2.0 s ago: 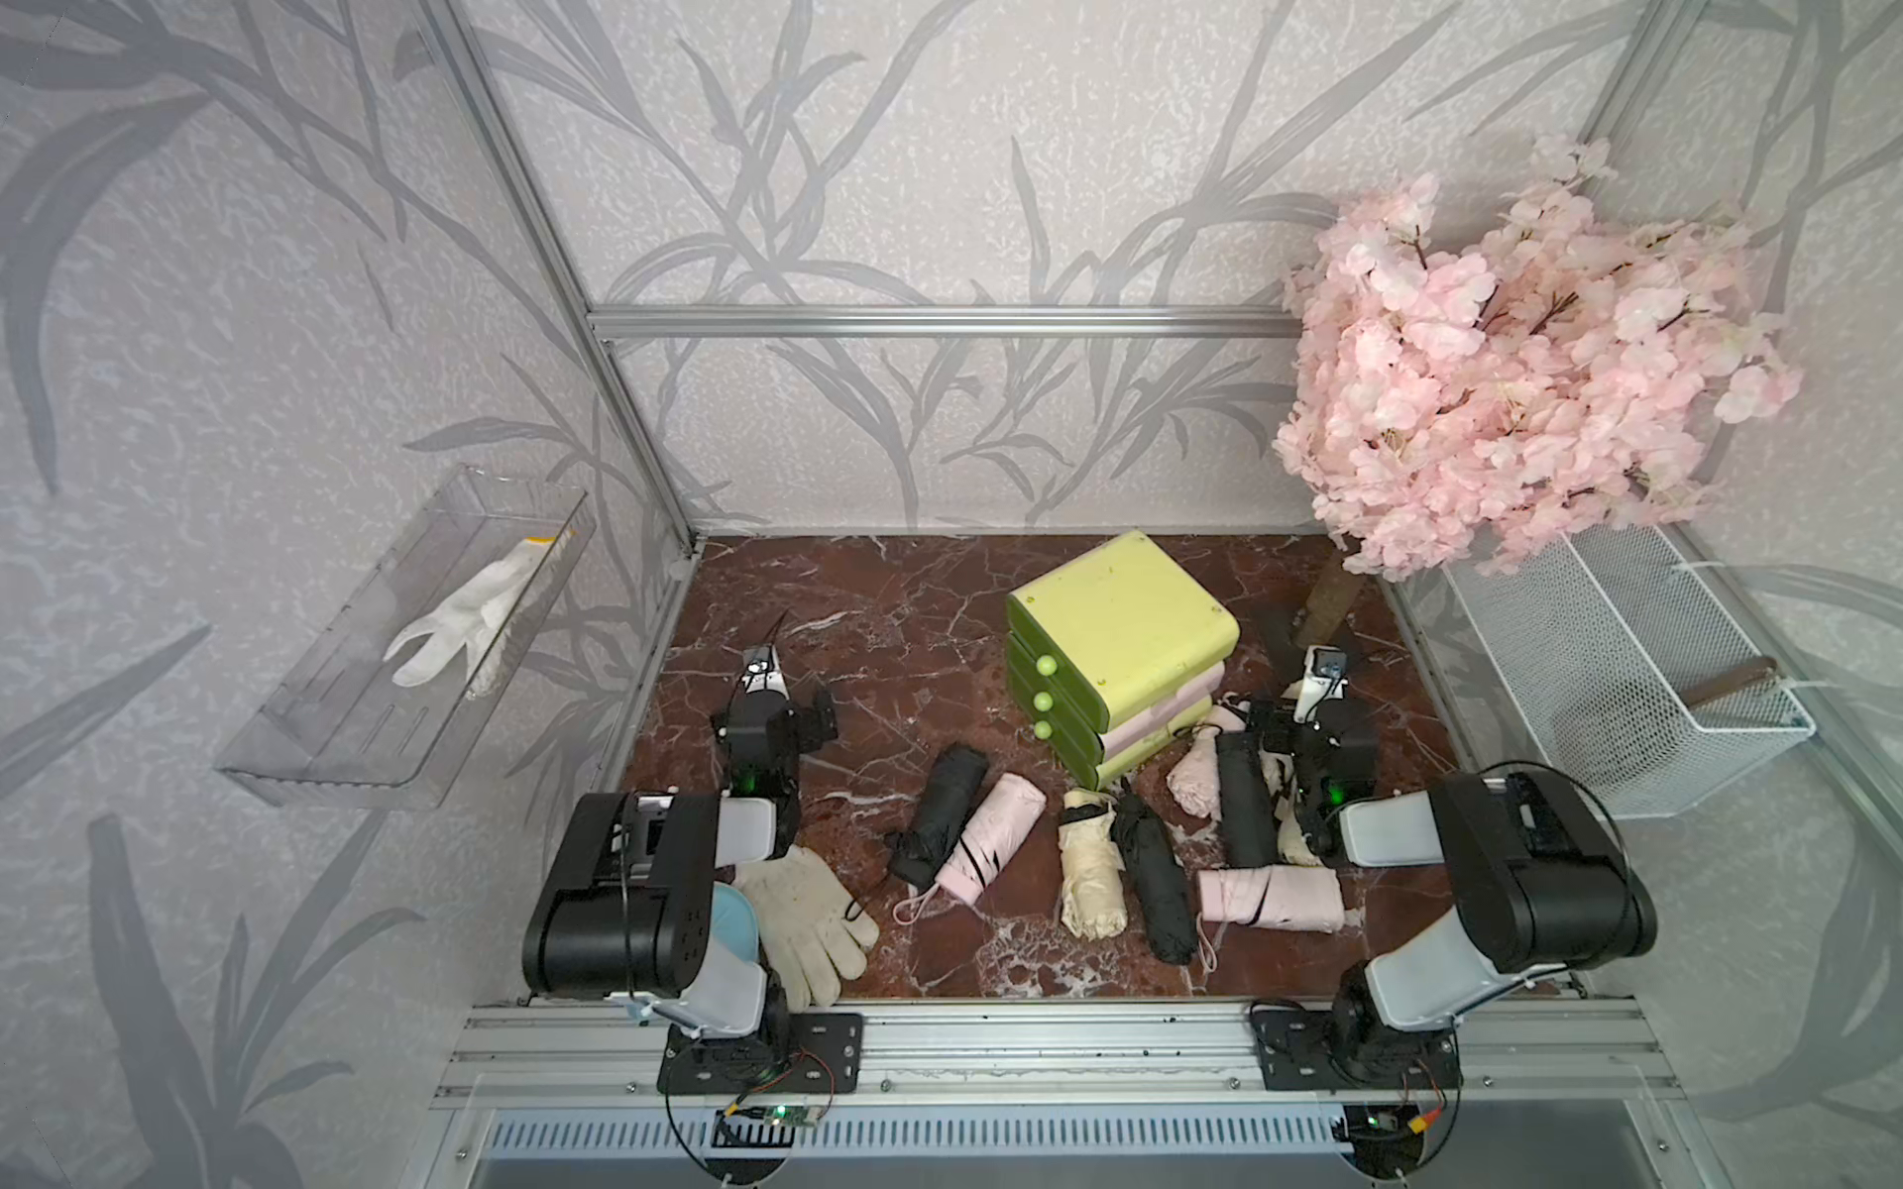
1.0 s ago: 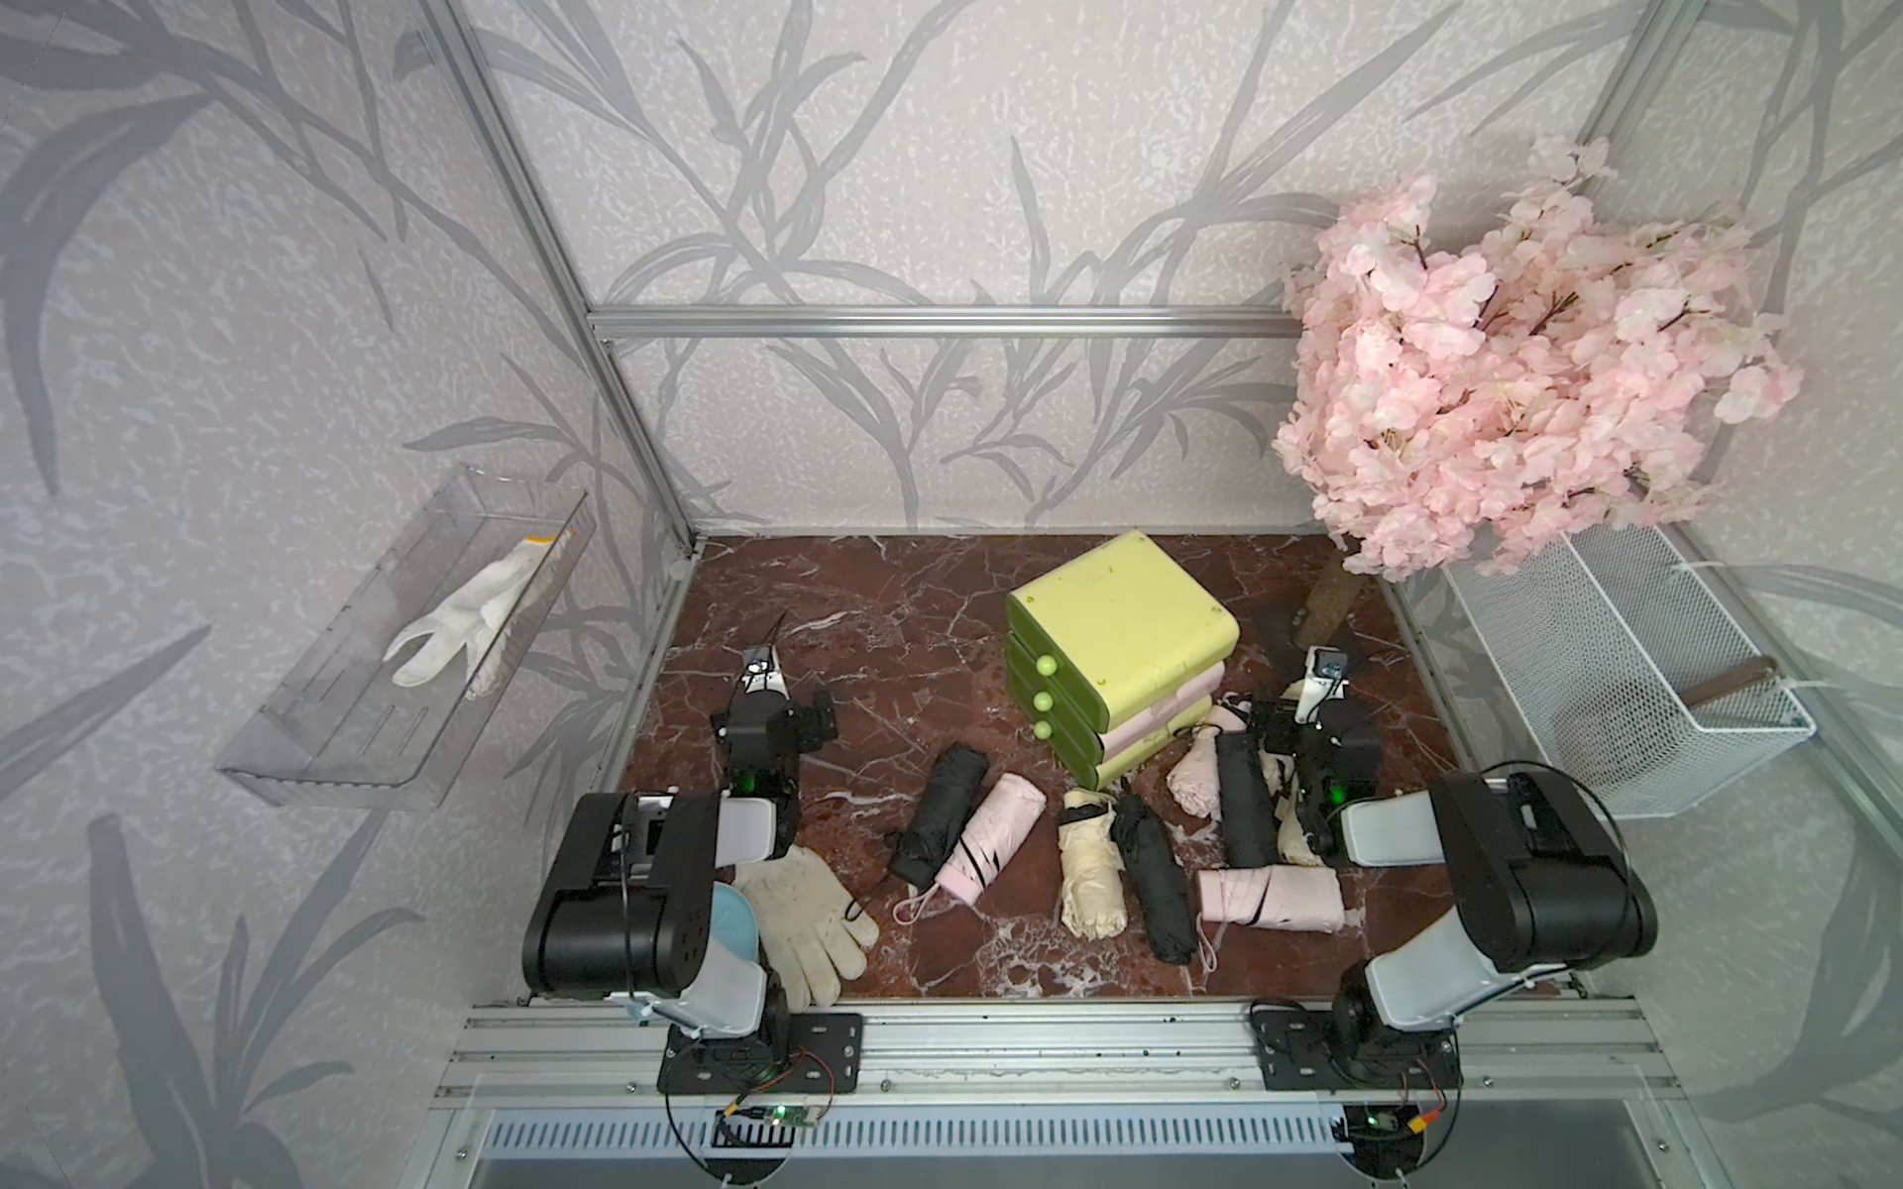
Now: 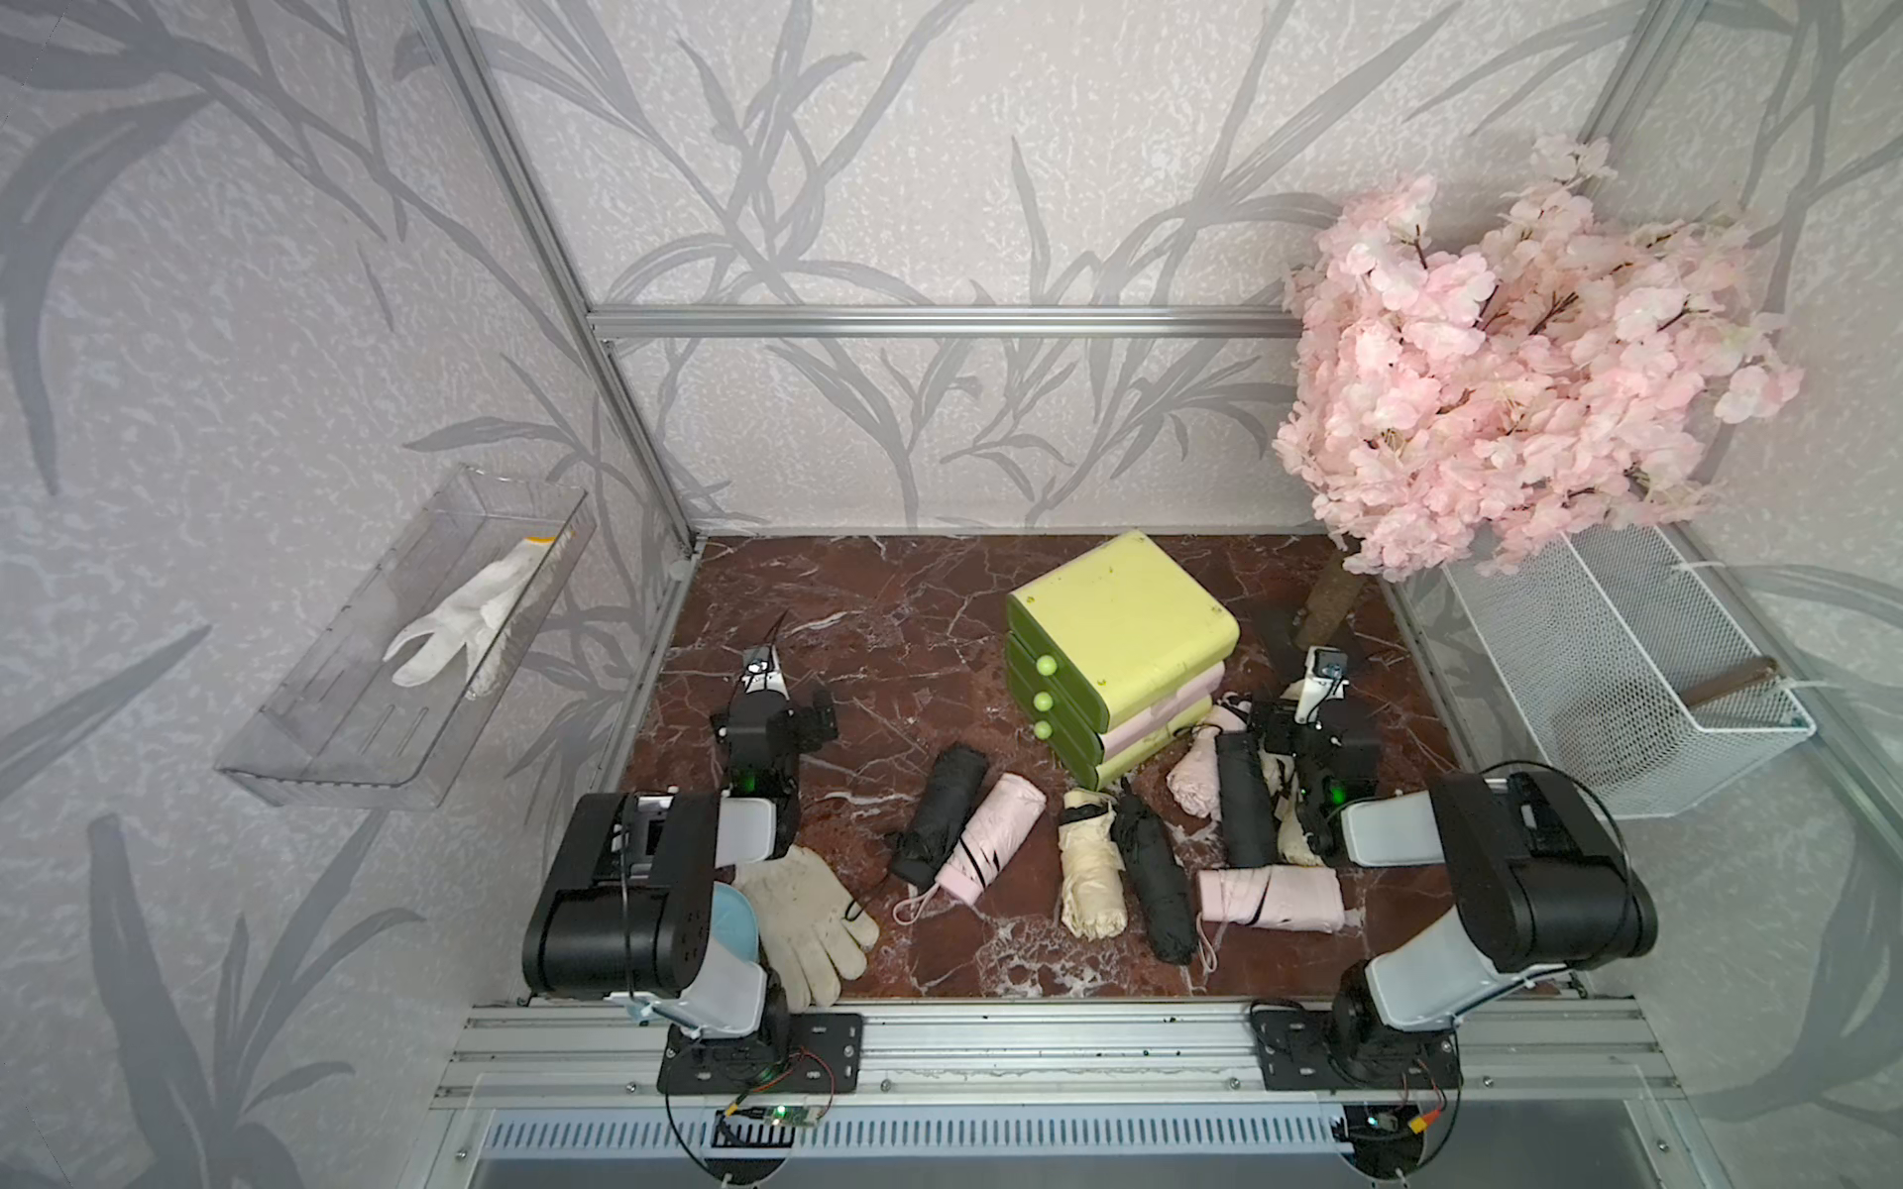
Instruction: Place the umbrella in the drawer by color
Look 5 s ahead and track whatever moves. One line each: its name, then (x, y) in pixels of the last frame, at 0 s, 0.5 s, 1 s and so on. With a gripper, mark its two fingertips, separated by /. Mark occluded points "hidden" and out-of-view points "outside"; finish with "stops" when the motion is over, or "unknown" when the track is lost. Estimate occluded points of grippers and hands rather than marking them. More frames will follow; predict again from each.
green drawer cabinet: (1121, 654) (1121, 654) (1121, 654) (1121, 654) (1120, 653) (1105, 649) (1063, 635) (1043, 617) stops
green drawer with knob: (1094, 642) (1094, 642) (1094, 642) (1094, 642) (1093, 641) (1083, 637) (1059, 627) (1045, 613) stops
robot's left gripper: (743, 700)/(815, 687) (743, 700)/(815, 687) (700, 680)/(775, 651) (747, 653)/(804, 606) (988, 525)/(1042, 520) (1035, 557)/(1085, 558) (978, 601)/(1035, 595) (954, 599)/(1012, 588) (948, 601)/(1006, 589) (942, 621)/(1006, 605) (943, 625)/(1006, 610)
robot's right gripper: (1260, 685)/(1335, 693) (1260, 685)/(1335, 693) (1262, 685)/(1337, 694) (1295, 606)/(1374, 631) (1194, 657)/(1258, 684) (1151, 630)/(1203, 657) (1095, 583)/(1142, 599) (1047, 533)/(1096, 540) (1132, 556)/(1192, 560) (1099, 669)/(1137, 676) (1049, 648)/(1079, 657)

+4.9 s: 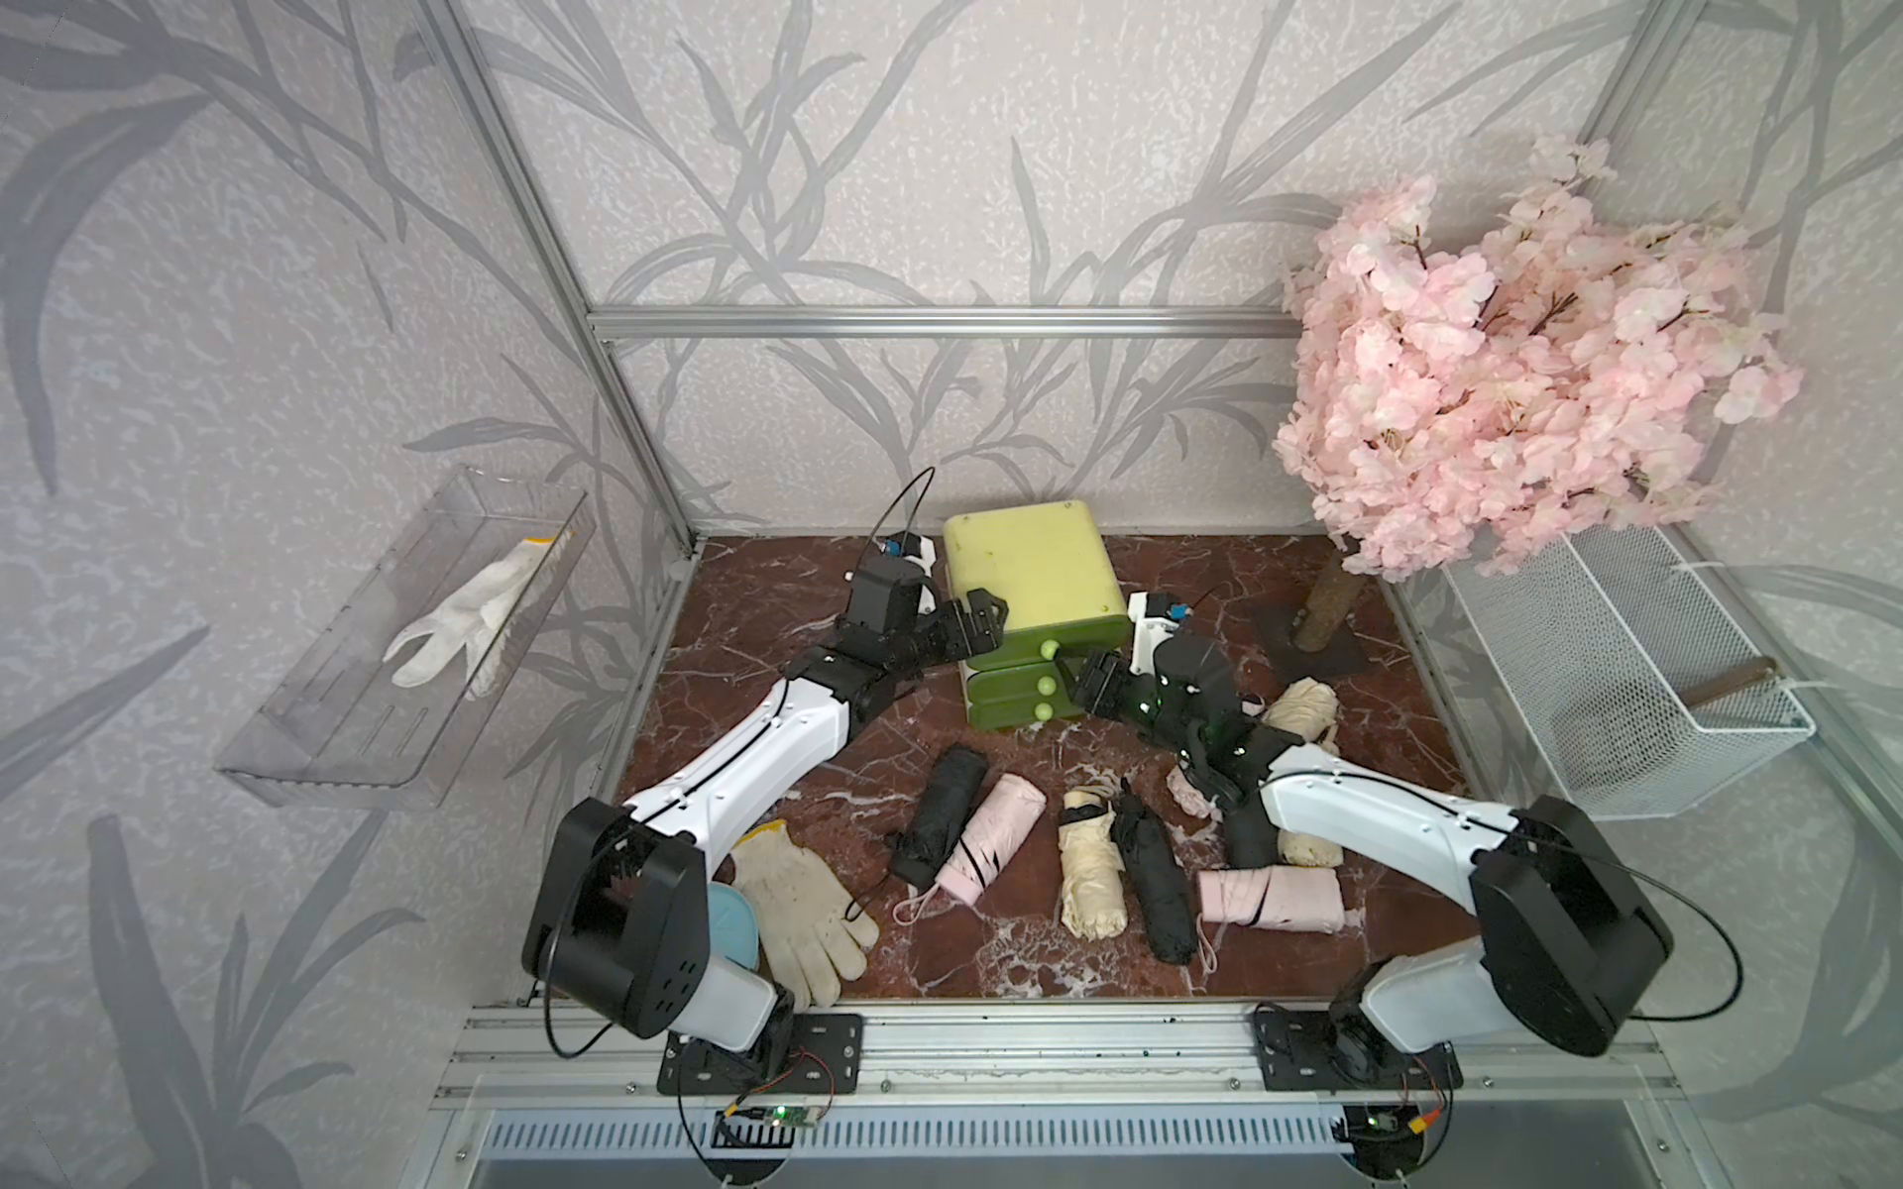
green drawer with knob: (1041, 609) (1041, 609) (1041, 609) (1045, 644) (1050, 664) stops
black folded umbrella: (940, 814) (940, 814) (940, 814) (940, 814) (940, 814) (940, 814) (940, 814) (940, 814) (942, 814) (923, 772) (948, 681)
robot's left gripper: (942, 625)/(1006, 610) (945, 626)/(1008, 611) (946, 627)/(1009, 611) (947, 629)/(1009, 614) (945, 628)/(1009, 613) (913, 628)/(980, 611) (848, 793)/(920, 776) (890, 803)/(945, 794) (925, 802)/(975, 800) (922, 795)/(943, 795) (954, 603)/(977, 616)
robot's right gripper: (1057, 653)/(1087, 662) (1040, 643)/(1059, 650) (1043, 643)/(1056, 647) (1059, 686)/(1072, 689) (1062, 715)/(1076, 717) (1065, 721)/(1079, 723) stops

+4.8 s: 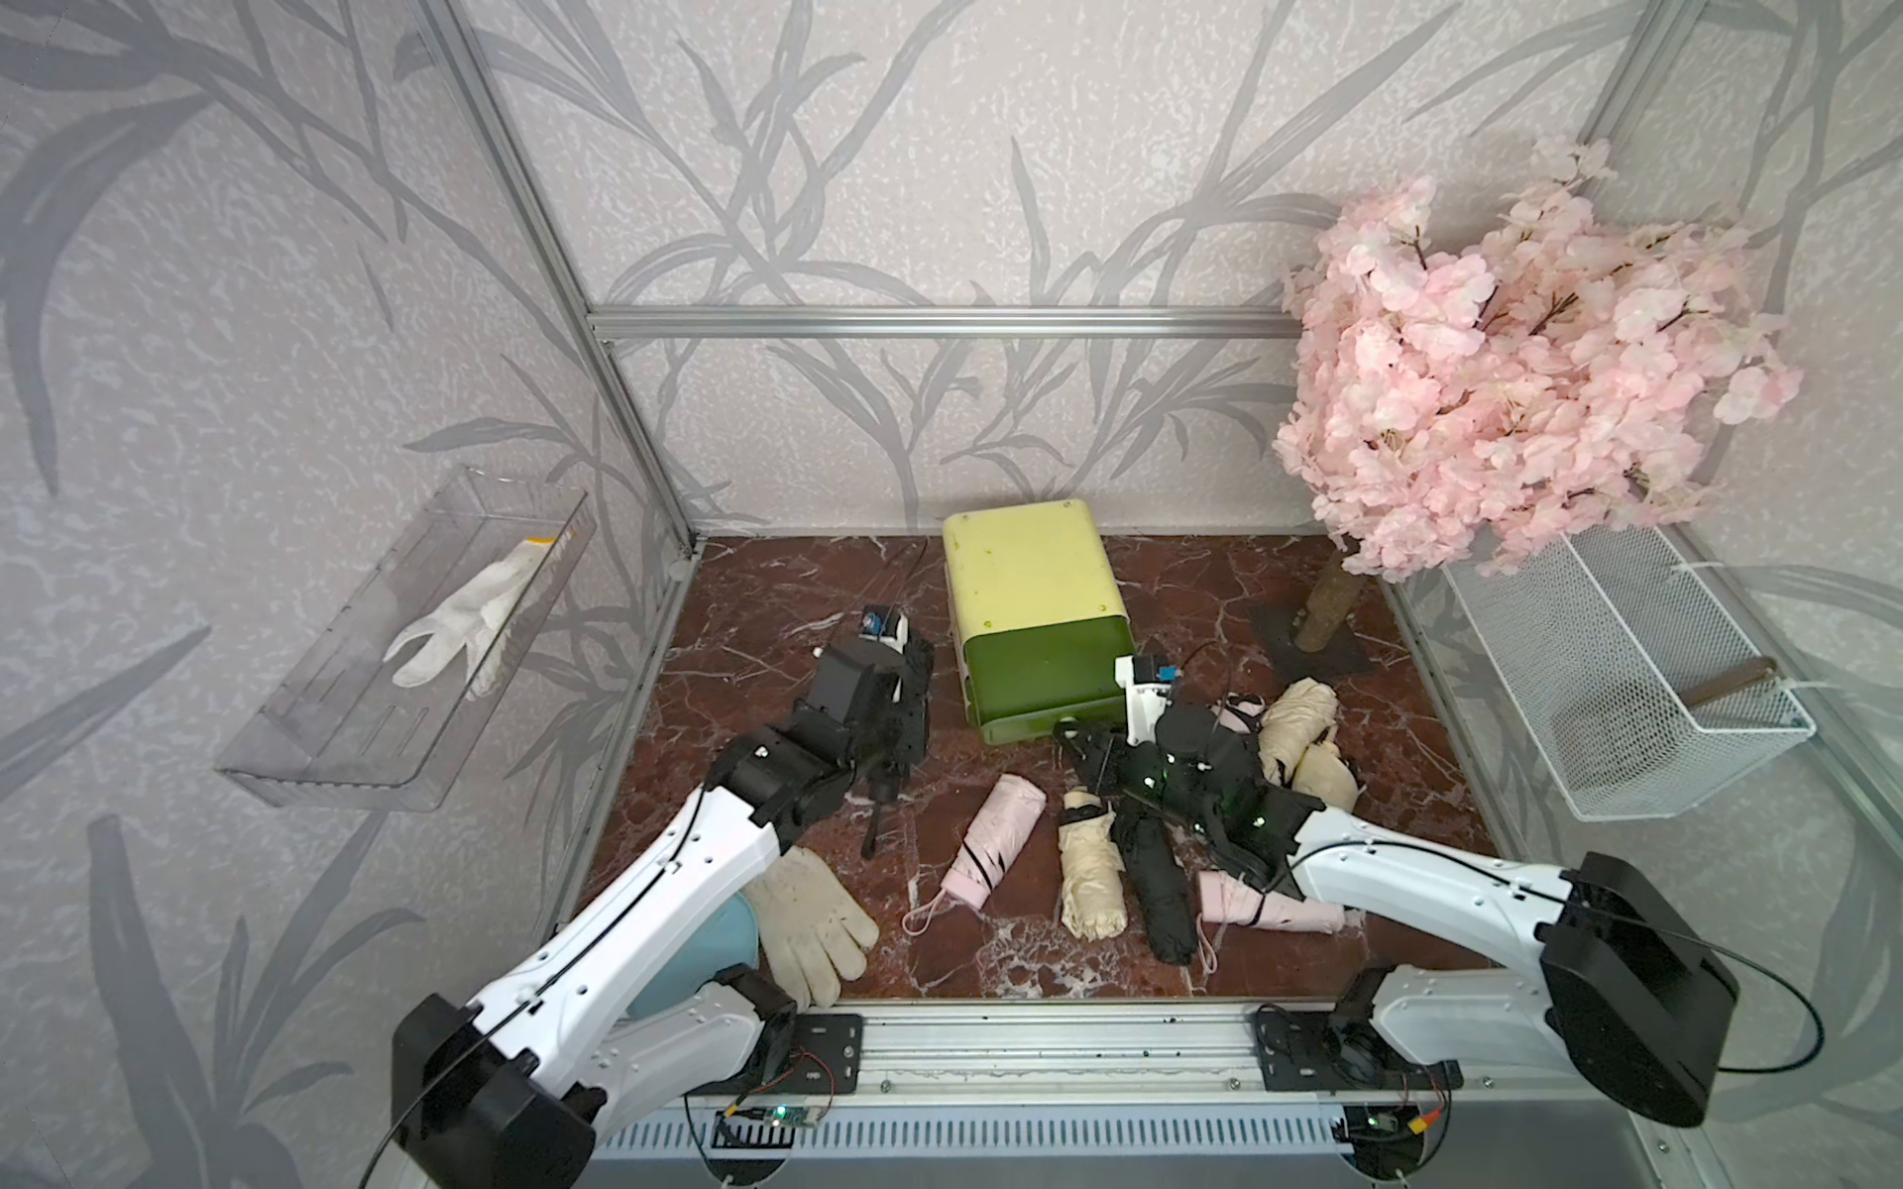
black folded umbrella: (901, 716) (1018, 627) (1081, 604) (1072, 636) (1057, 663) (1050, 679) (1047, 684) (1045, 682) (1047, 672) (1057, 660) (1061, 656)
robot's left gripper: (898, 699)/(922, 702) (1049, 579)/(1064, 601) (1105, 565)/(1119, 589) (1071, 625)/(1081, 648) (1062, 594)/(1088, 655) (1054, 583)/(1082, 644) (1022, 573)/(1062, 611) (950, 656)/(1002, 669) (1019, 792)/(1078, 810) (1100, 826)/(1167, 846) (1111, 857)/(1179, 866)
robot's right gripper: (1058, 729)/(1072, 729) (1052, 727)/(1066, 727) (1052, 726)/(1066, 726) (1051, 724)/(1065, 724) (1053, 724)/(1067, 724) (1053, 724)/(1067, 724) (1053, 726)/(1067, 726) (1050, 721)/(1065, 721) (1059, 707)/(1073, 708) (1073, 693)/(1087, 694) (1069, 690)/(1082, 691)

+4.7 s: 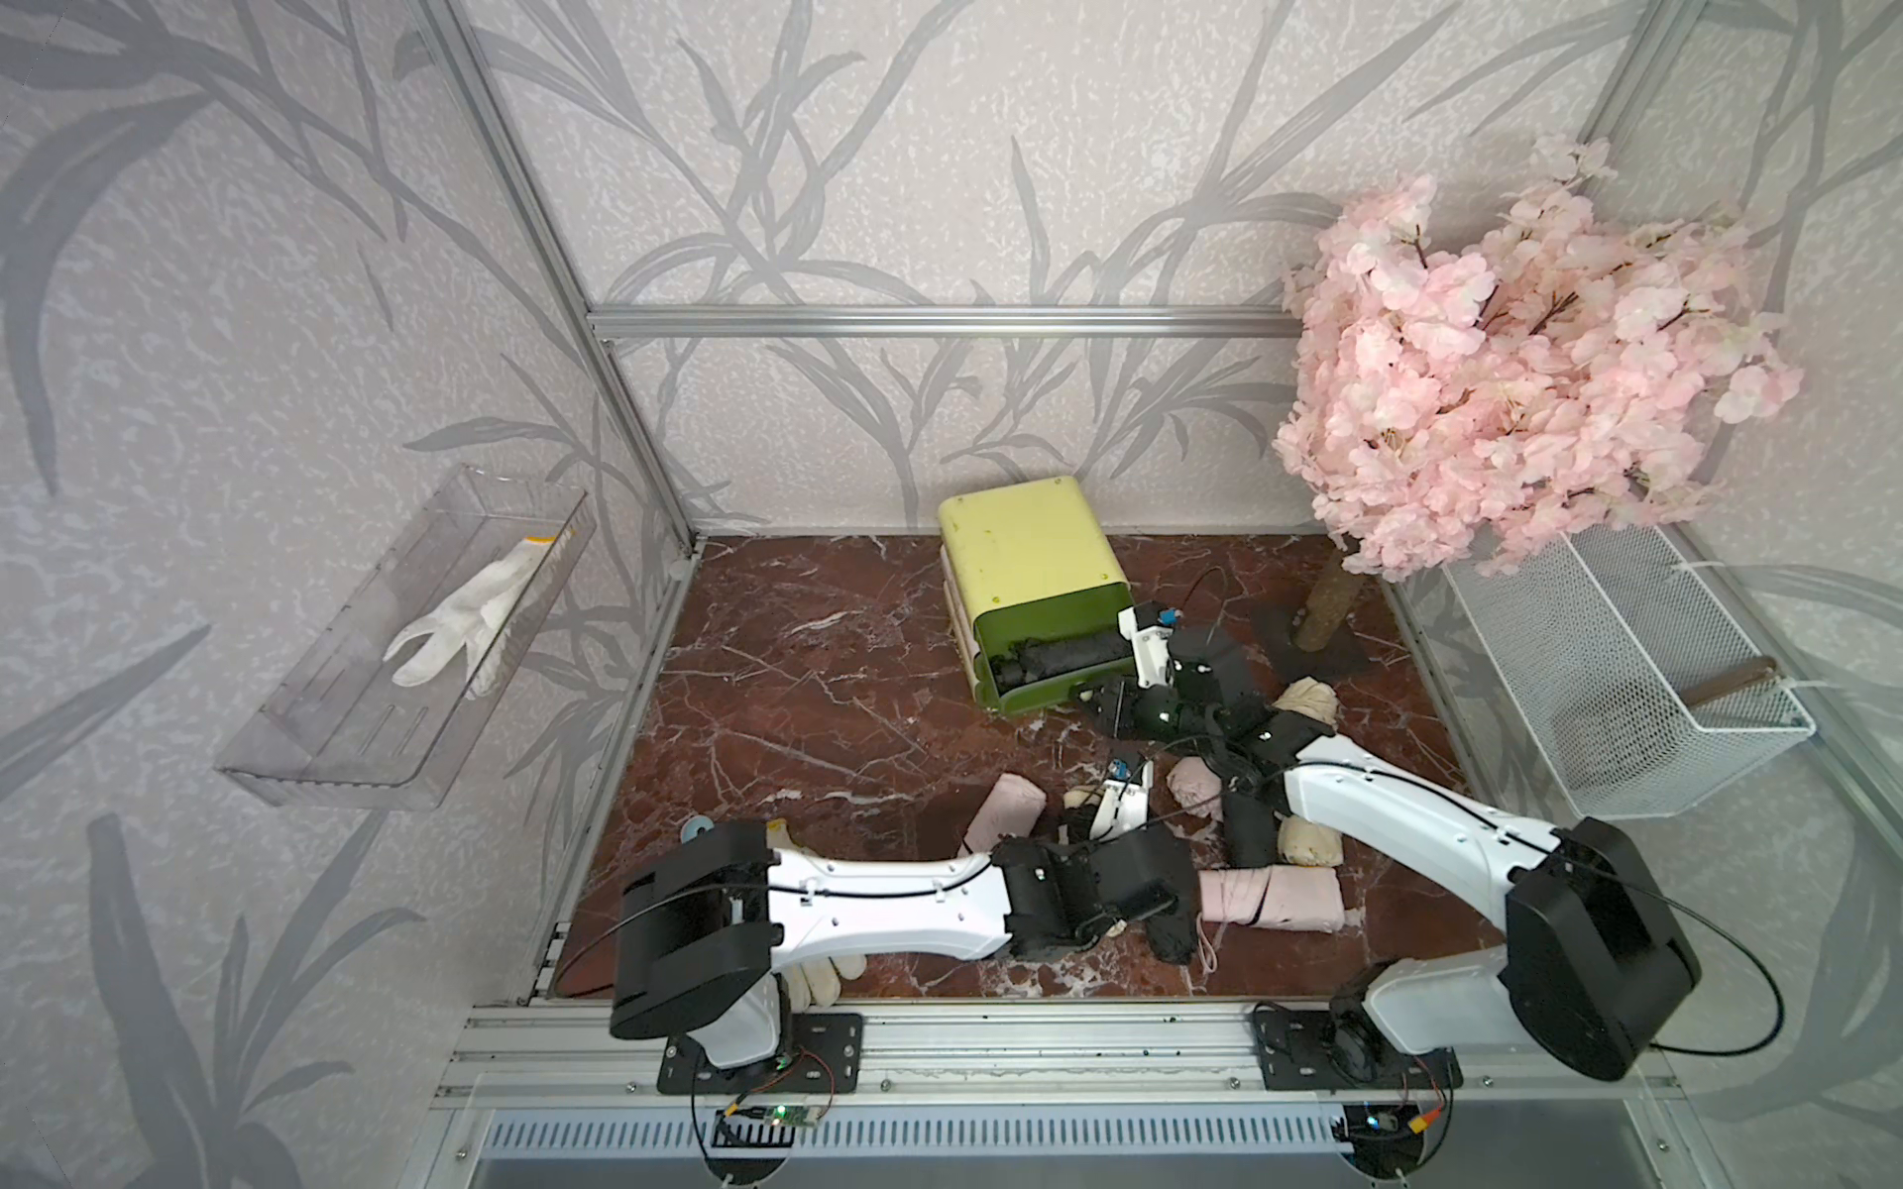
black folded umbrella: (1154, 877) (1157, 876) (1161, 874) (1149, 819) (1128, 728) (1106, 637) (1088, 596) (1059, 609) (1055, 615) (1070, 626) (1071, 630)
robot's left gripper: (1118, 833)/(1187, 848) (1120, 870)/(1187, 878) (1144, 893)/(1206, 903) (1149, 885)/(1168, 891) (1039, 772)/(1062, 784) (1017, 632)/(1038, 647) (1059, 592)/(1070, 610) (1026, 605)/(1035, 626) (1010, 604)/(1017, 626) (1040, 611)/(1047, 632) (1030, 590)/(1051, 636)

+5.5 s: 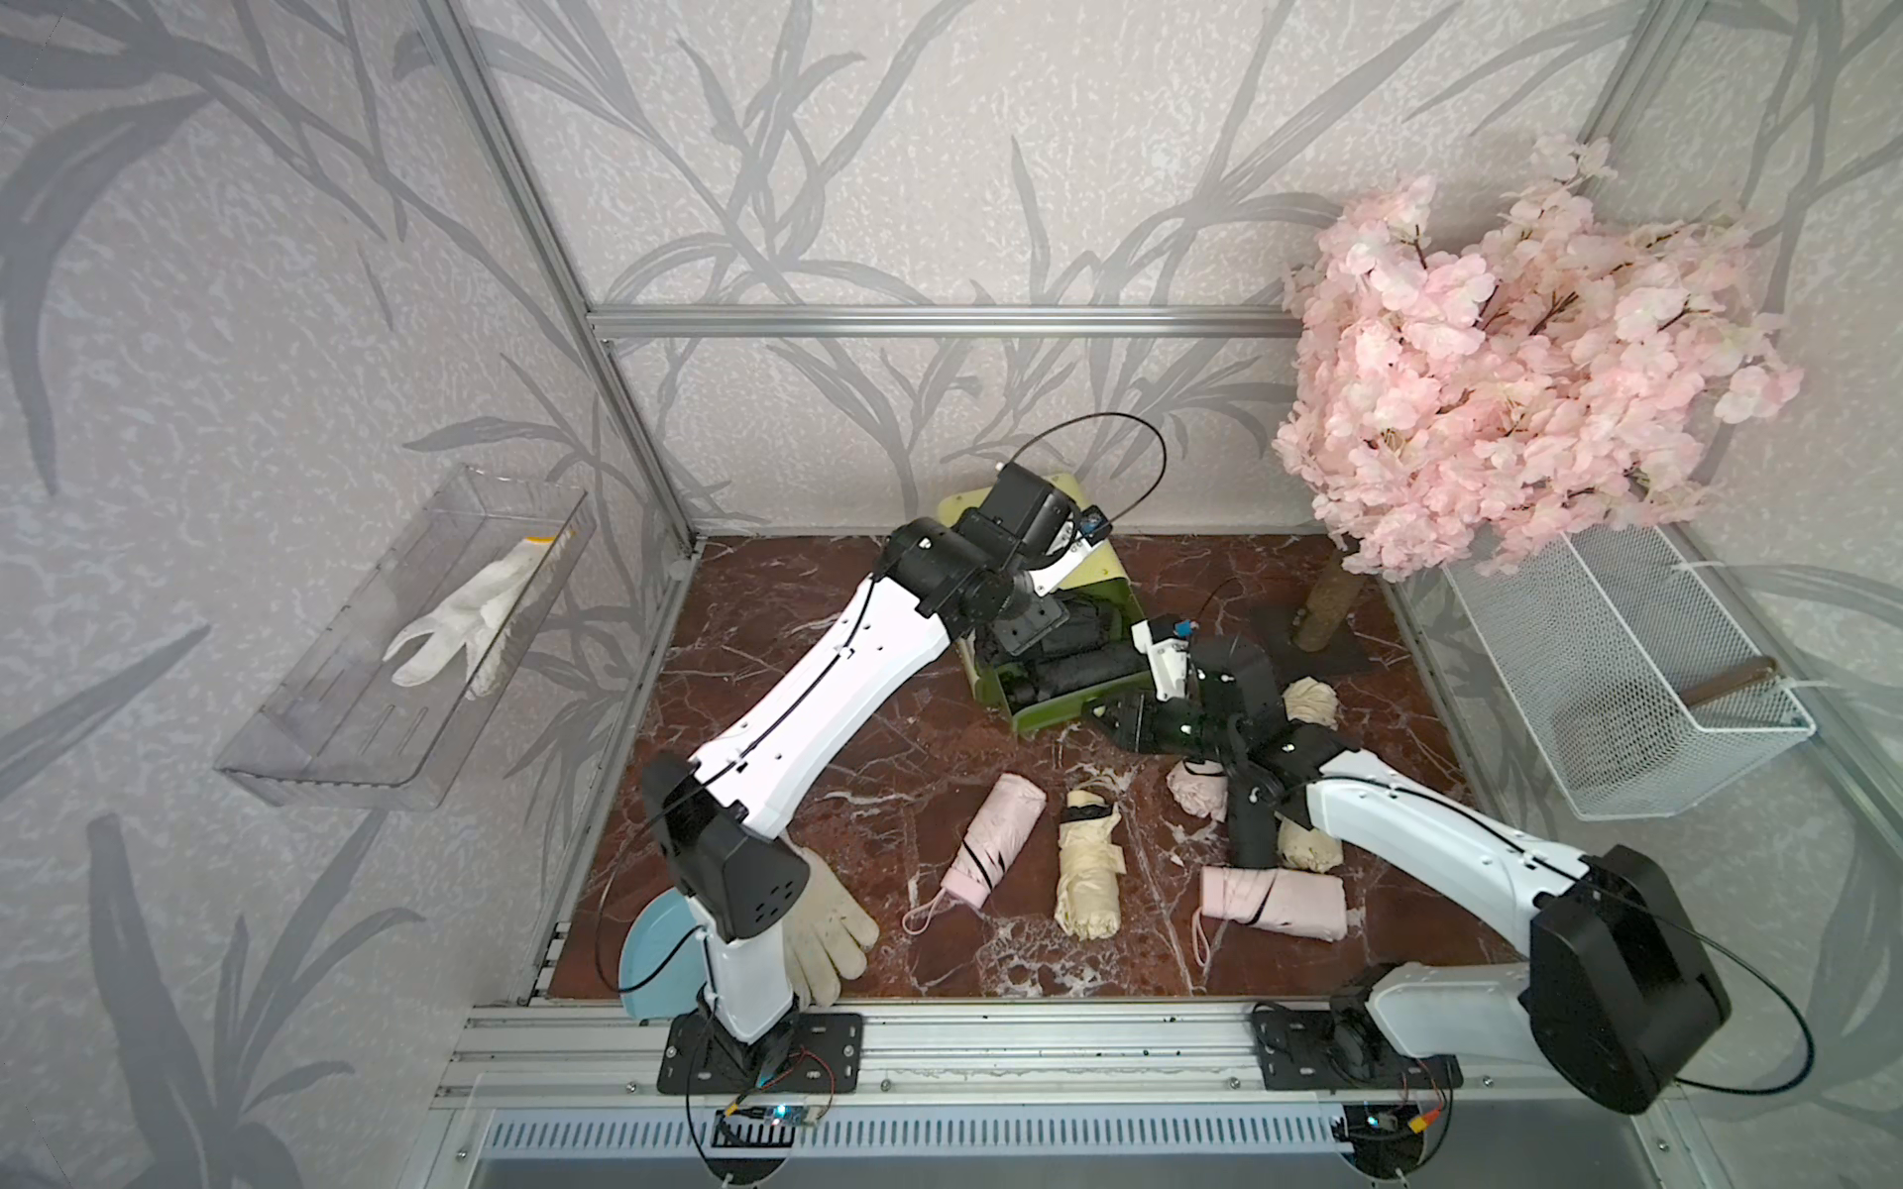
black folded umbrella: (1073, 672) (1073, 672) (1073, 672) (1073, 672) (1073, 672) (1069, 660) (1064, 648) stops
robot's left gripper: (1008, 572)/(1042, 618) (967, 607)/(989, 620) (968, 619)/(979, 624) (996, 618)/(1004, 621) (973, 599)/(991, 604) (936, 659)/(955, 662) (922, 660)/(942, 663) (902, 666)/(944, 672) (901, 674)/(949, 680) (928, 690)/(975, 700) (940, 696)/(988, 707)
robot's right gripper: (1086, 708)/(1099, 709) (1086, 710)/(1099, 711) (1086, 710)/(1099, 711) (1085, 711)/(1098, 713) (1084, 713)/(1097, 715) (1077, 702)/(1089, 704) (1065, 670)/(1079, 672) (1064, 668)/(1091, 672) (1151, 696)/(1192, 698) (1220, 777)/(1279, 789) (1220, 775)/(1270, 784)

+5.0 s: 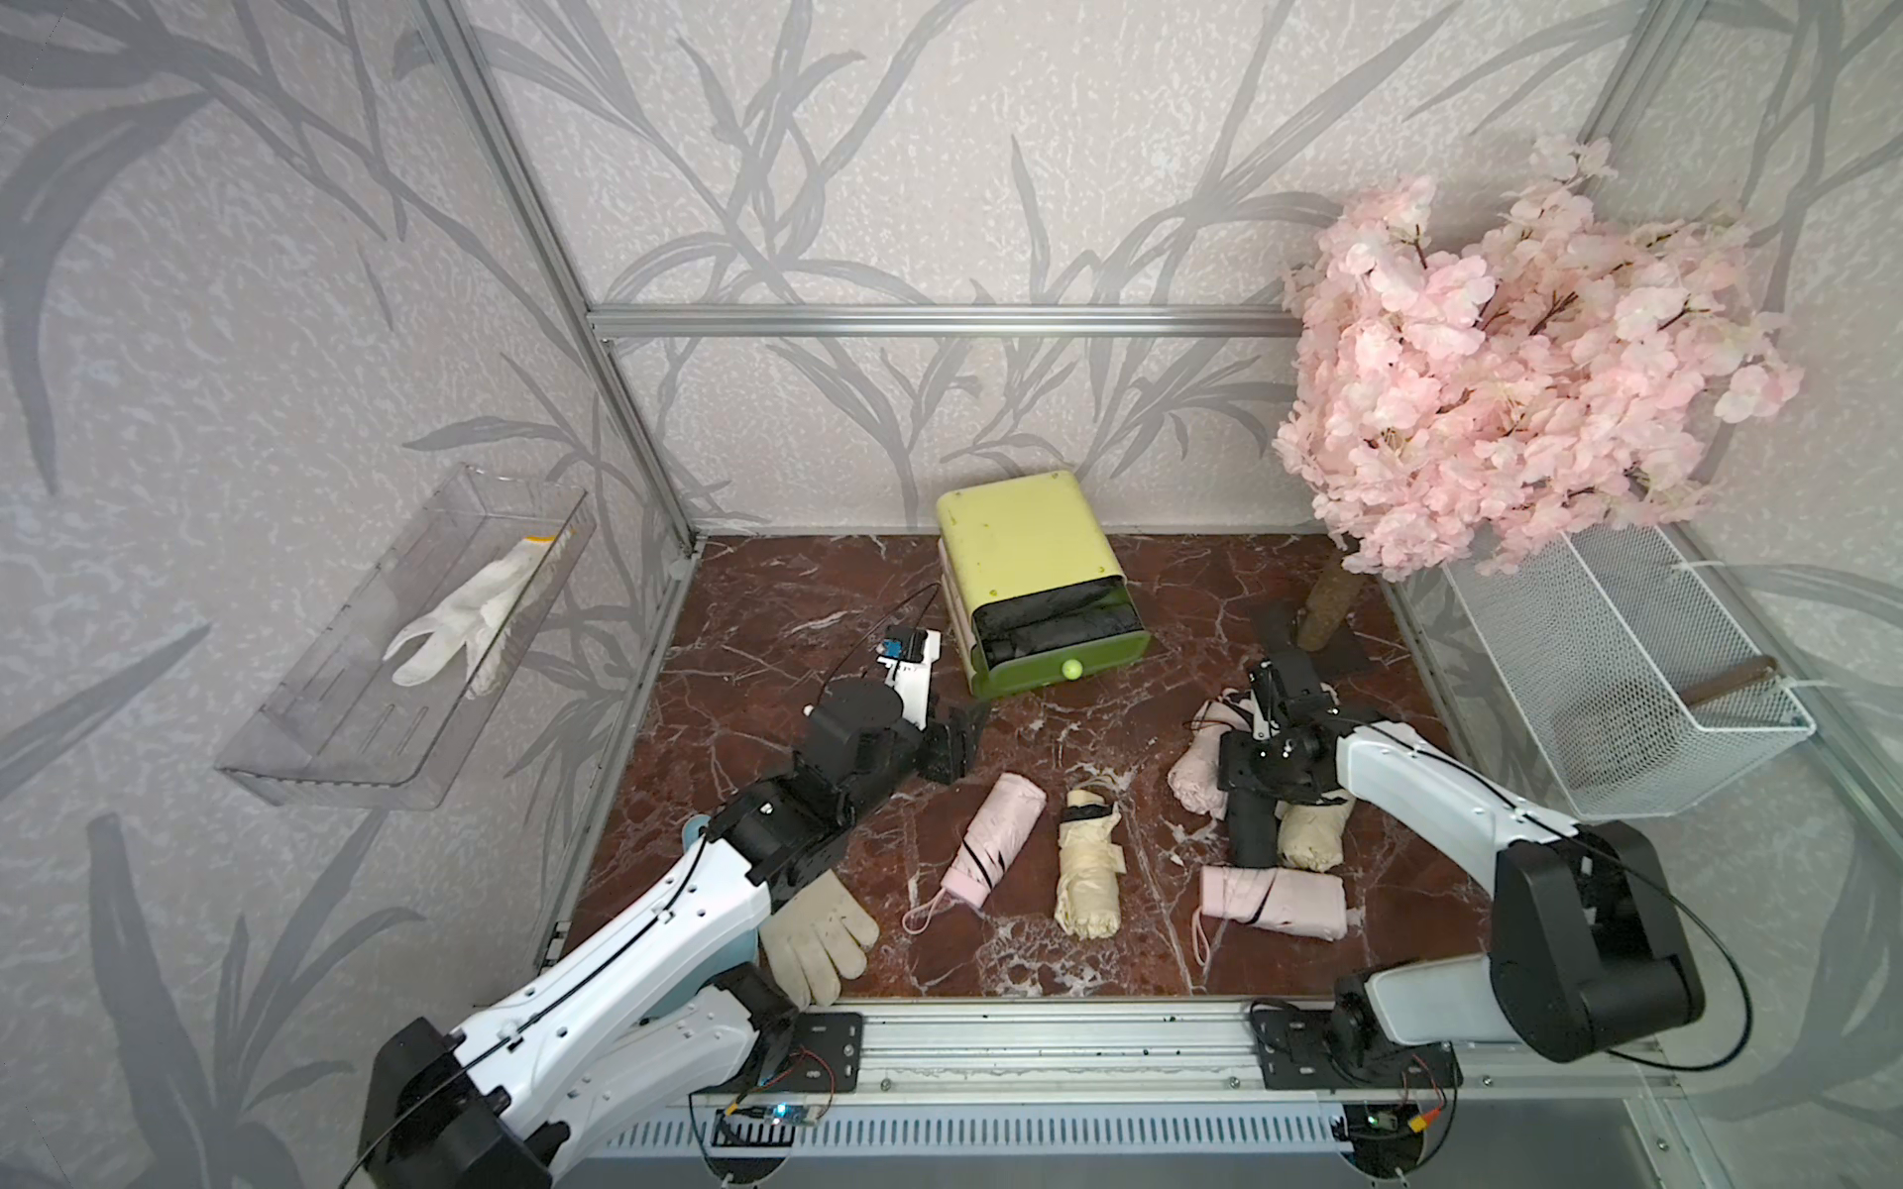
dark grey folded umbrella: (1249, 800) (1261, 773) (1135, 641) (1079, 583) (1085, 584) (1081, 593) (1068, 599) (1063, 610) stops
robot's left gripper: (940, 696)/(988, 707) (946, 699)/(997, 716) (963, 696)/(1013, 718) (980, 698)/(1026, 724) (983, 681)/(1028, 706) (991, 689)/(1031, 713) (993, 685)/(1032, 710) (992, 679)/(1032, 703) (991, 673)/(1031, 696) (979, 665)/(1021, 686) (935, 640)/(986, 651)
robot's right gripper: (1220, 775)/(1270, 784) (1245, 737)/(1270, 739) (1101, 578)/(1123, 561) (1040, 575)/(1055, 550) (1059, 589)/(1064, 562) (1048, 603)/(1048, 576) (1041, 620)/(1036, 593) (1053, 637)/(1044, 604) (1040, 634)/(1030, 578) (1093, 620)/(1130, 589) (1069, 680)/(1104, 671)

